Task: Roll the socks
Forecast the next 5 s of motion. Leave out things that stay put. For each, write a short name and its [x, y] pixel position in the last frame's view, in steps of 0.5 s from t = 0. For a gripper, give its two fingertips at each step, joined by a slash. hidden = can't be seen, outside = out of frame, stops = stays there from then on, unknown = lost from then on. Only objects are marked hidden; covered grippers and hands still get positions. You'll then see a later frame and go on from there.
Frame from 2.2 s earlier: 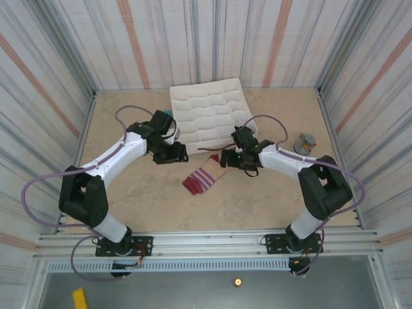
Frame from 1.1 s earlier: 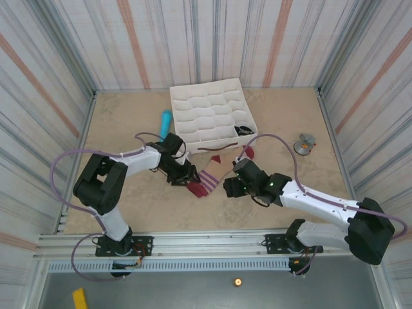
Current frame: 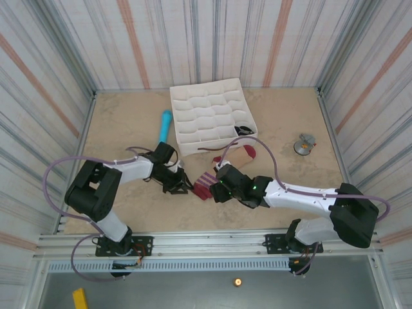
robot's left gripper: [188, 192]/[194, 189] [195, 192]/[195, 192] [195, 192]/[195, 192] [197, 189]/[197, 189] [199, 187]/[199, 186] [200, 186]/[200, 186] [201, 185]/[201, 185] [201, 185]/[201, 185] [200, 186]/[201, 185] [200, 186]/[201, 185] [198, 189]/[203, 182]
robot's right gripper: [211, 190]/[226, 183] [211, 190]/[225, 183] [205, 198]/[218, 189] [203, 202]/[217, 191] [201, 200]/[214, 190] [204, 195]/[212, 190] [201, 197]/[215, 186] [204, 195]/[214, 186] [206, 192]/[214, 187] [206, 192]/[212, 188] [209, 189]/[210, 189]

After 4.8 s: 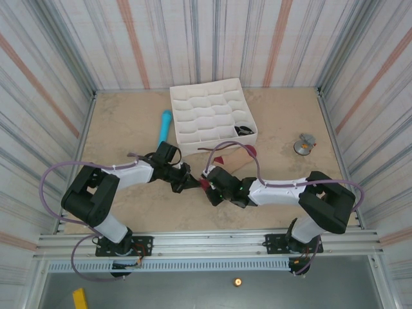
robot's left gripper: [200, 186]/[201, 185] [195, 185]/[202, 177] [197, 185]/[203, 181] [197, 181]/[202, 178] [200, 176]/[204, 174] [203, 175]/[204, 174] [202, 178]/[203, 178] [203, 179]/[204, 179] [203, 180]/[204, 179] [201, 180]/[202, 179] [197, 176]/[206, 170]
robot's right gripper: [208, 191]/[210, 189] [212, 186]/[214, 186] [210, 182]/[211, 182] [209, 181]/[210, 181] [209, 180]/[210, 180] [211, 179]/[212, 179] [206, 183]/[218, 178] [204, 194]/[213, 182] [204, 193]/[211, 183] [208, 188]/[209, 187] [208, 187]/[209, 186]

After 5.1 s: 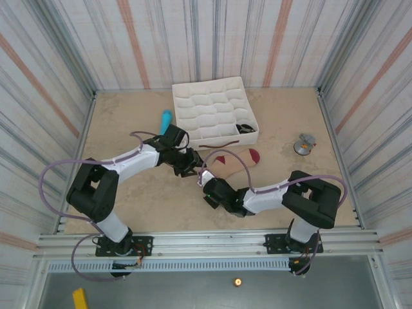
striped beige and red sock: [231, 166] [239, 167] [245, 168] [245, 169] [245, 169] [244, 170] [242, 171] [235, 169] [232, 167] [235, 163] [236, 162]
robot's left gripper: [197, 173]/[206, 166] [197, 173]/[205, 167] [203, 175]/[211, 169] [212, 179]/[223, 173] [211, 180]/[222, 176] [215, 178]/[219, 176] [212, 178]/[214, 178] [205, 180]/[206, 179] [195, 178]/[206, 168] [194, 175]/[205, 168] [201, 176]/[211, 171]
robot's right gripper: [209, 187]/[209, 186] [217, 183]/[217, 183] [223, 183]/[223, 183] [222, 185]/[223, 185] [223, 185]/[223, 185] [223, 184]/[223, 184] [223, 183]/[223, 183] [217, 184]/[217, 183] [218, 180]/[218, 180] [219, 175]/[219, 175] [219, 175]/[220, 175]

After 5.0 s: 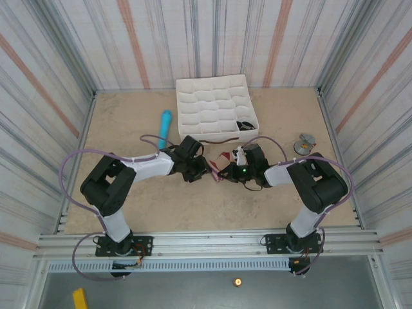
robot's left gripper: [201, 177]/[211, 171] [205, 172]/[214, 167] [208, 169]/[216, 164] [207, 168]/[218, 161] [211, 166]/[222, 161] [208, 168]/[219, 164] [211, 166]/[217, 163] [211, 168]/[213, 167] [204, 173]/[213, 168] [197, 175]/[210, 167] [197, 174]/[206, 168]

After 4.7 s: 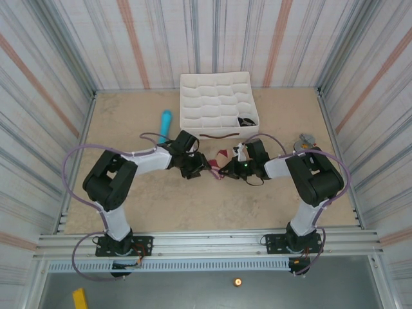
robot's left gripper: [200, 175]/[211, 168] [197, 174]/[205, 168] [206, 169]/[212, 164] [210, 168]/[217, 162] [214, 165]/[215, 164] [209, 170]/[210, 169] [206, 170]/[207, 170] [203, 170]/[203, 170] [203, 171]/[204, 170] [204, 170]/[204, 170] [202, 172]/[208, 167]
robot's right gripper: [221, 173]/[221, 173] [221, 173]/[221, 173] [221, 173]/[221, 173] [221, 173]/[221, 173] [223, 172]/[223, 172] [227, 175]/[231, 175] [218, 182]/[230, 175] [209, 193]/[219, 179] [205, 184]/[212, 173] [210, 178]/[210, 178] [214, 177]/[215, 177]

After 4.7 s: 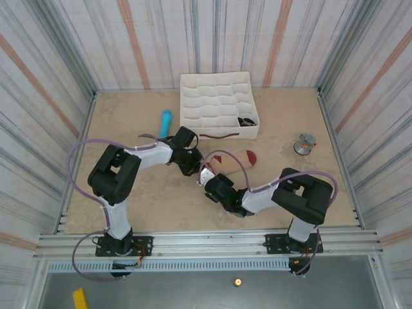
striped beige and red sock: [230, 164] [236, 164] [241, 165] [246, 165] [248, 164] [249, 163] [250, 162] [250, 162] [243, 166] [234, 171] [230, 172]
robot's left gripper: [204, 170]/[205, 169] [200, 172]/[210, 162] [201, 169]/[212, 160] [209, 173]/[218, 166] [216, 172]/[224, 167] [222, 167]/[230, 163] [226, 165]/[233, 160] [230, 163]/[232, 161] [220, 167]/[222, 166] [210, 173]/[212, 172] [207, 175]/[209, 173]
robot's right gripper: [211, 178]/[212, 177] [217, 177]/[217, 176] [226, 176]/[226, 176] [231, 174]/[232, 174] [234, 171]/[234, 172] [234, 171]/[234, 171] [236, 170]/[236, 170] [236, 169]/[236, 170] [229, 169]/[235, 172] [217, 183]/[230, 175] [209, 190]/[219, 178]

